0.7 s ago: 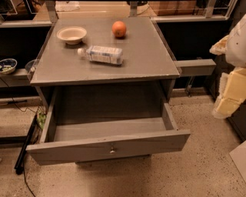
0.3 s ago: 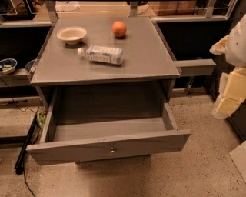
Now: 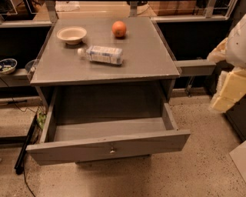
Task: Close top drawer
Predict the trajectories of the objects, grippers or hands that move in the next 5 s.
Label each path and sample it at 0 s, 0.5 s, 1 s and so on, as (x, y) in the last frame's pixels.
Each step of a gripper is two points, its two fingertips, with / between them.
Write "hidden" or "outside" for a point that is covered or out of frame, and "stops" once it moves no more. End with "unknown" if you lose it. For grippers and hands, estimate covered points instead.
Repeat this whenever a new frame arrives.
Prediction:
robot gripper with yellow fingers: (209, 58)/(213, 109) (207, 75)/(209, 91) (207, 85)/(209, 89) (205, 99)/(207, 103) (198, 126)/(199, 130) (191, 132)/(192, 136) (184, 137)/(185, 141) (180, 146)/(181, 150) (174, 156)/(175, 160) (168, 161)/(169, 164) (161, 155)/(163, 158)

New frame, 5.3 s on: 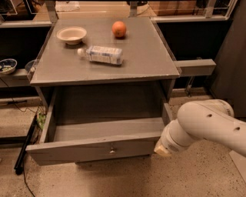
gray wooden top drawer: (108, 122) (108, 118) (108, 114) (107, 109) (106, 103) (106, 100) (106, 99) (106, 96) (105, 94) stops
robot gripper with yellow fingers: (155, 149)/(156, 152) (151, 143)/(152, 146) (147, 137)/(148, 140) (143, 131)/(144, 134) (138, 125)/(139, 127) (136, 118)/(137, 121) (135, 115)/(136, 118) (134, 112)/(136, 115) (134, 109)/(135, 111) (135, 109)/(136, 112) (140, 112)/(141, 115)

